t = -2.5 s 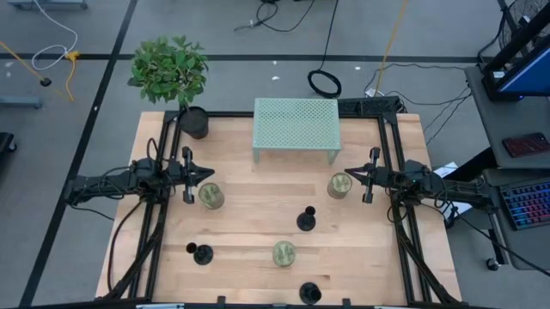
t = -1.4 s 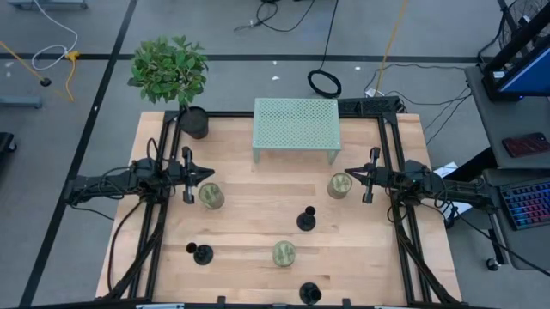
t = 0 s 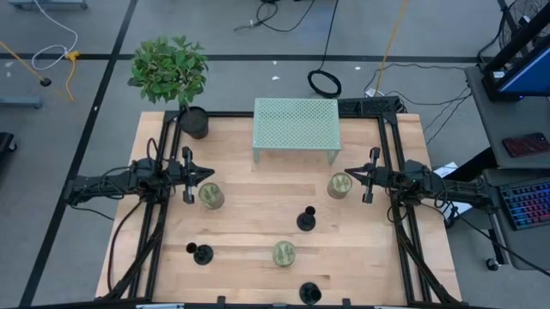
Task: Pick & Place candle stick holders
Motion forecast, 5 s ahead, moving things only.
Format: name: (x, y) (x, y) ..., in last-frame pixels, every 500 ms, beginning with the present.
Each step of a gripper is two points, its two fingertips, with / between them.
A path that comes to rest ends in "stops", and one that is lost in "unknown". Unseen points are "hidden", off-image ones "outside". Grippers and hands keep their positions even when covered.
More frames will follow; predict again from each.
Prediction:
green glass candle jar: (211, 196) (211, 196) (211, 196) (211, 196) (211, 196) (211, 196) (211, 196) (211, 196) (212, 196) (212, 196) (231, 182)
robot's left gripper: (215, 171)/(215, 173) (215, 171)/(215, 173) (215, 171)/(215, 173) (214, 170)/(214, 172) (213, 169)/(213, 172) (213, 163)/(213, 175) (224, 165)/(223, 178) (225, 167)/(226, 179) (212, 188)/(213, 199) (213, 196)/(215, 206) (221, 202)/(221, 203)
robot's right gripper: (345, 171)/(345, 171) (345, 171)/(345, 171) (345, 170)/(345, 170) (348, 166)/(348, 166) (351, 167)/(351, 164) (346, 177)/(345, 164) (333, 177)/(332, 165) (330, 179)/(330, 166) stops

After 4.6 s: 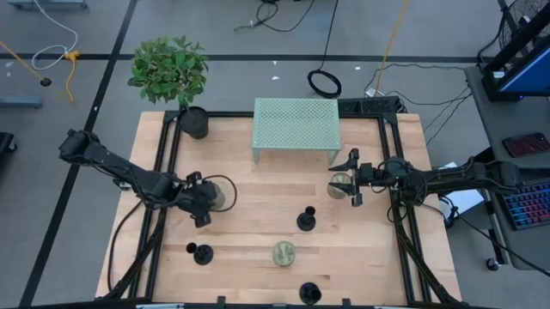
green glass candle jar: (212, 196) (236, 179) (259, 162) (273, 124) (268, 108) stops
robot's left gripper: (214, 197)/(215, 205) (226, 203)/(226, 203) (254, 180)/(254, 180) (275, 126)/(275, 126) (274, 108)/(274, 108) (270, 105)/(270, 105) (270, 106)/(270, 106) (270, 106)/(271, 107) (274, 103)/(275, 104) (275, 100)/(276, 102) (260, 111)/(260, 112)

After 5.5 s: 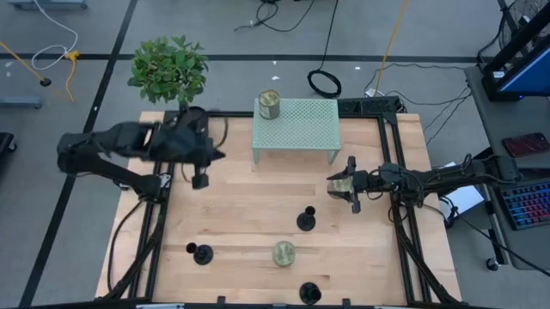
green glass candle jar: (339, 185) (339, 185) (339, 185) (339, 185) (339, 185) (339, 185) (339, 185) (341, 186) (339, 186) (321, 173) (301, 155)
robot's left gripper: (225, 154)/(225, 154) (236, 190)/(236, 191) (244, 190)/(244, 194) (246, 189)/(246, 196) stops
robot's right gripper: (327, 191)/(326, 178) (327, 188)/(327, 176) (327, 186)/(327, 174) (327, 192)/(327, 179) (329, 188)/(329, 175) (337, 195)/(337, 183) (340, 196)/(341, 184) (338, 199)/(338, 189) (338, 193)/(338, 192) (324, 183)/(324, 182) (298, 170)/(298, 170)

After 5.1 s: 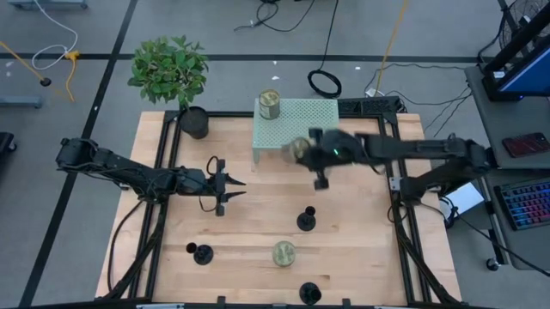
green glass candle jar: (297, 151) (321, 106) (327, 105) (326, 105) (326, 105) hidden hidden (326, 106) stops
robot's right gripper: (296, 159)/(296, 159) (313, 111)/(313, 111) (320, 104)/(320, 104) (318, 105)/(318, 105) (318, 105)/(319, 104) (315, 103)/(318, 98) (305, 124)/(307, 118) (287, 209)/(286, 202) (286, 244)/(283, 235) (297, 260)/(290, 251) (295, 262)/(290, 257)

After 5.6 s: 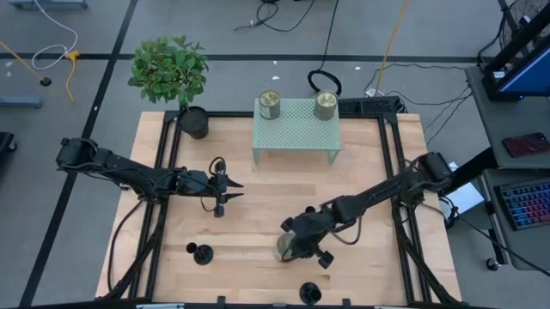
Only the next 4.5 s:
green glass candle jar: (287, 248) (286, 174) (293, 112) (299, 98) (297, 100) (298, 102) stops
robot's right gripper: (292, 259)/(292, 259) (286, 212)/(286, 212) (293, 118)/(293, 118) (297, 96)/(297, 96) (294, 106)/(294, 106) (294, 107)/(294, 106) (295, 108)/(295, 107) (292, 106)/(293, 102) (286, 110)/(288, 104) (296, 146)/(297, 134)

